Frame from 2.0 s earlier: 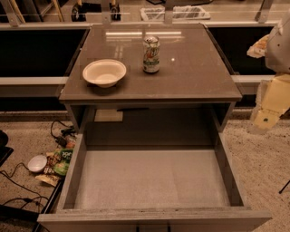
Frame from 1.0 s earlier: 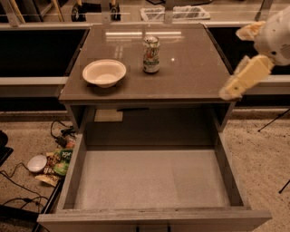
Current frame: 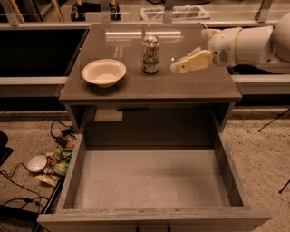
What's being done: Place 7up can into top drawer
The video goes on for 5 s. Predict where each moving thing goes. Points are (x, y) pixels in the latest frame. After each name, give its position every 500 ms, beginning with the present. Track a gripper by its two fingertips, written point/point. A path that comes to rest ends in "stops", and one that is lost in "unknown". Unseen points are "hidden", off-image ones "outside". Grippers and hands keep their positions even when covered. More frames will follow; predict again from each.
7up can: (151, 55) (151, 55) (151, 55) (149, 54) (143, 53) (136, 53) (135, 51) (132, 47) (130, 36) (139, 43) (151, 71)
robot gripper: (174, 68)/(203, 32) (171, 67)/(202, 32) (155, 69)/(184, 35) (137, 68)/(163, 38) (124, 61)/(144, 39) (123, 53)/(135, 42) (125, 52)/(133, 44) (123, 48)/(131, 39) (120, 36)/(129, 27) (127, 43)/(138, 32) (139, 74)/(150, 58)

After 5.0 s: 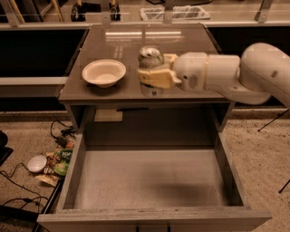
7up can: (151, 71) (169, 108) (172, 123) (157, 134) (143, 145) (132, 154) (128, 159) (127, 160) stops
robot gripper: (139, 74)/(150, 58) (157, 111)/(168, 95) (161, 126)/(171, 110) (147, 138)/(156, 122) (134, 149)/(141, 133) (123, 158)/(130, 142) (119, 163)/(126, 146) (117, 165)/(125, 147) (118, 171)/(126, 142) (120, 178)/(129, 136) (120, 170)/(126, 121)

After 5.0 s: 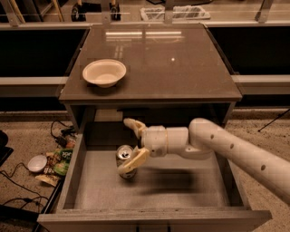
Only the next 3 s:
robot gripper: (120, 170)/(126, 121) (119, 153)/(120, 96) (120, 127)/(129, 60) (122, 96)/(145, 19) (120, 84)/(150, 2) (156, 84)/(177, 1) (194, 80)/(210, 0)

